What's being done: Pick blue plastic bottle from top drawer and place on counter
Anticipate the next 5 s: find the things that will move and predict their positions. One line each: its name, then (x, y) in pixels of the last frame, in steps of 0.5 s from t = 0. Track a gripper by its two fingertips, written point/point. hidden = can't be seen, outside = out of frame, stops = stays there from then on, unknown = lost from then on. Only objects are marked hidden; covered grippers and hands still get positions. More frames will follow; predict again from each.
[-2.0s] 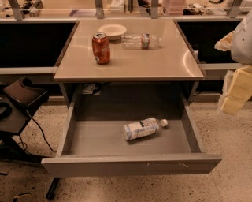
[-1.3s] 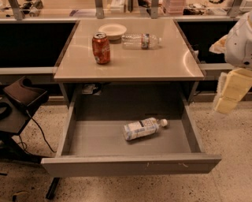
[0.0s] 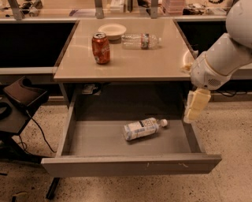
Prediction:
blue-labeled plastic bottle: (144, 129) (144, 129) (144, 129) (144, 129) (144, 129) (144, 129) (144, 129) (144, 129) (144, 130) (145, 131) (154, 123)
robot gripper: (187, 121)/(181, 69) (171, 128)/(165, 81) (156, 135)/(149, 94) (145, 140)/(139, 102) (144, 141)/(140, 102) (143, 142)/(141, 103) (142, 144)/(139, 105) (140, 148)/(133, 110) (136, 146)/(130, 116) (132, 142)/(130, 122) (140, 132)/(138, 115)

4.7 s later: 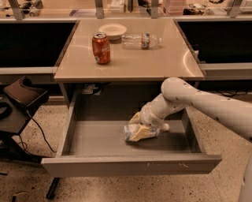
blue-labeled plastic bottle: (145, 131) (159, 119) (173, 107) (186, 93) (194, 69) (192, 48) (181, 41) (167, 45) (156, 58) stops
robot gripper: (131, 140)/(130, 123) (145, 127)/(143, 111) (159, 115)/(156, 98) (171, 100)/(168, 83) (179, 75)/(175, 58) (174, 54)/(172, 35) (164, 46)/(163, 28) (151, 50)/(152, 32) (140, 61)/(142, 46) stops

